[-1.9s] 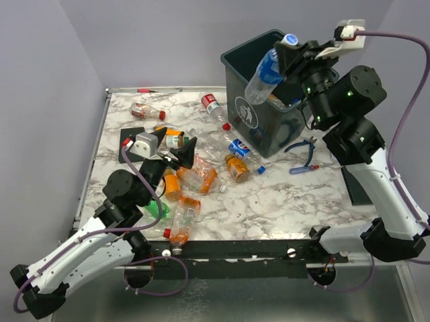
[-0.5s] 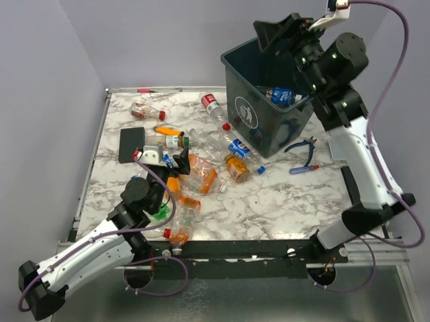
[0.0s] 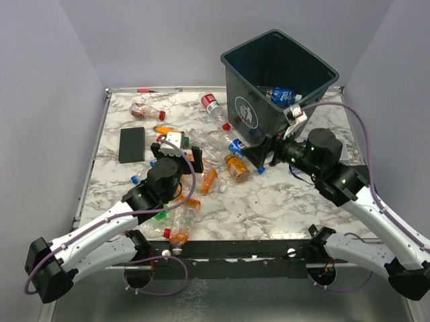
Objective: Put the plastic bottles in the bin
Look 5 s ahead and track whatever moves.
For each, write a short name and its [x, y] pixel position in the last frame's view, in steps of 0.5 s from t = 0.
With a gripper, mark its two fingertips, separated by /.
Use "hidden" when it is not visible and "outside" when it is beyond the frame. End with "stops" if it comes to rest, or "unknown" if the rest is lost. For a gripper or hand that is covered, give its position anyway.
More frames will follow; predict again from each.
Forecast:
small orange juice bottle: [236, 168] [236, 168] [236, 168] hidden [236, 168] [233, 173] [227, 151] [226, 156] [223, 169] [223, 166] [233, 149]
robot's left gripper: [175, 147]/[201, 150] [192, 155]/[216, 160] [209, 169]/[233, 166] [223, 168]/[246, 164] [226, 171]/[243, 166] [226, 173]/[242, 171] [219, 154]/[235, 156] [223, 153]/[236, 167] [221, 171]/[230, 188] [217, 166]/[227, 182] [214, 161]/[231, 184]
robot's right gripper: [241, 150]/[257, 142] [247, 183]/[262, 179] [251, 183]/[267, 182] [259, 184]/[275, 183] [267, 185]/[282, 184] [269, 180]/[284, 180] [269, 177]/[284, 178] [255, 174]/[265, 168] [244, 162]/[253, 152] [224, 165]/[231, 159] [226, 162]/[229, 159]

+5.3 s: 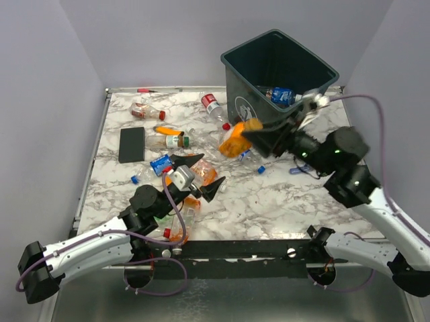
small orange juice bottle: [239, 139] [272, 92] [288, 70] hidden hidden hidden hidden hidden hidden hidden hidden
Pepsi bottle: [241, 151] [241, 151] [241, 151] [241, 151] [241, 151] [241, 151] [241, 151] [241, 151] [241, 151] [232, 143] [220, 132]
robot's left gripper: [205, 155]/[225, 175] [184, 148]/[210, 160] [177, 147]/[204, 156] [180, 148]/[206, 157] [181, 148]/[207, 156] [200, 151]/[225, 157] [230, 164]/[251, 160] [240, 160]/[258, 150] [239, 162]/[253, 151] [241, 160]/[250, 153] [223, 153]/[234, 149]
robot's right gripper: [245, 130]/[250, 125] [304, 45]/[315, 49] [300, 48]/[309, 53] [282, 50]/[303, 58] [258, 125]/[269, 111] [260, 177]/[271, 176] [269, 172]/[282, 175] [275, 170]/[287, 173] [278, 170]/[291, 173] [279, 170]/[292, 173] [282, 163]/[295, 162]

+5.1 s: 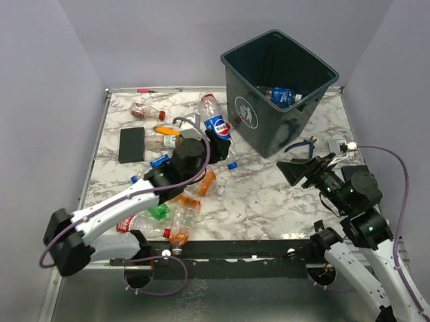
Pepsi bottle: [218, 130] [217, 144] [216, 155] [215, 154] [219, 145] [264, 88] [303, 36] [280, 46] [271, 58] [269, 67] [267, 76]
robot's left gripper: [218, 144]/[230, 142] [213, 160]/[222, 172] [208, 161]/[218, 173] [210, 160]/[219, 172] [205, 155]/[221, 175] [182, 146]/[205, 161] [169, 146]/[195, 153] [162, 147]/[188, 151] stops
robot's right gripper: [278, 161]/[290, 159] [261, 142]/[266, 132] [218, 145]/[230, 133] [204, 146]/[216, 137] [206, 144]/[214, 137] [258, 75]/[274, 67] [302, 10]/[323, 12] [273, 30]/[289, 33] [253, 48]/[275, 51] [258, 32]/[280, 33] [229, 129]/[239, 111]

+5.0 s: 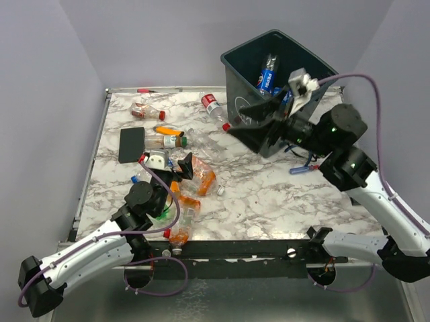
clear unlabelled bottle: [206, 144] [206, 144] [206, 144] [206, 144] [206, 144] [205, 140] [197, 124] [199, 140] [202, 155] [202, 153] [205, 151]
robot's left gripper: [164, 148]/[191, 152] [167, 146]/[194, 149] [187, 146]/[210, 142] [193, 143]/[210, 130] [193, 153]/[209, 140] [196, 150]/[206, 143] [191, 111]/[204, 109] [204, 149]/[213, 160] [200, 154]/[210, 166] stops
robot's right gripper: [229, 127]/[240, 109] [238, 171]/[254, 163] [238, 178]/[255, 174] [243, 179]/[260, 174] [246, 180]/[263, 176] [247, 180]/[265, 177] [251, 166]/[269, 158] [231, 150]/[245, 137] [214, 138]/[226, 127] [204, 138]/[214, 128] [203, 137]/[206, 134]

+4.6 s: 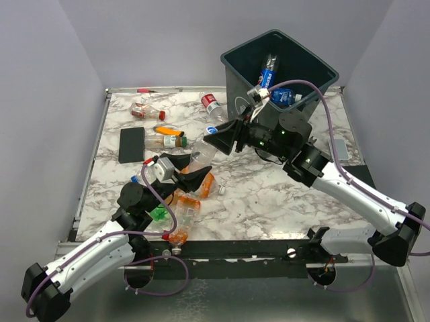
clear unlabelled bottle: [202, 153] [206, 151] [222, 129] [269, 97] [312, 73] [292, 81] [278, 87] hidden hidden hidden hidden
robot's left gripper: [201, 153]/[211, 165] [199, 153]/[210, 164] [185, 144]/[206, 161] [167, 141]/[192, 149] [158, 143]/[184, 146] [159, 143]/[184, 146] [160, 143]/[185, 147] [158, 144]/[184, 146] [150, 131]/[175, 125] [142, 116]/[157, 98] [145, 117]/[155, 99]
robot's right gripper: [204, 138]/[212, 130] [203, 136]/[206, 134] [221, 114]/[227, 110] [338, 50]/[350, 53] [324, 51]/[333, 54] [289, 72]/[297, 74] [270, 67]/[290, 72] [263, 80]/[280, 71] [251, 173]/[260, 164] [254, 187]/[262, 178] [255, 190]/[265, 184]

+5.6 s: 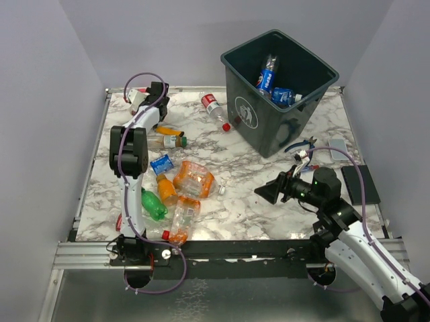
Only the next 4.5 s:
small red-capped bottle: [147, 111] [147, 111] hidden [154, 72] [217, 127] [232, 142] [234, 145] [234, 146] [261, 125] [305, 87]
robot's left gripper: [151, 121]/[159, 103] [153, 117]/[157, 106] [155, 115]/[157, 109] [160, 72]/[166, 67] [214, 139]/[220, 144] [228, 154]/[232, 160] [230, 157]/[235, 164] [230, 159]/[234, 166] [223, 150]/[236, 169] [196, 137]/[216, 149]
robot's right gripper: [255, 190]/[265, 184] [254, 190]/[265, 186] [255, 189]/[266, 185] [260, 177]/[272, 172] [259, 166]/[270, 159] [253, 155]/[264, 143] [232, 151]/[244, 139] [228, 144]/[235, 138] [233, 141]/[241, 134] [295, 83]/[311, 76]

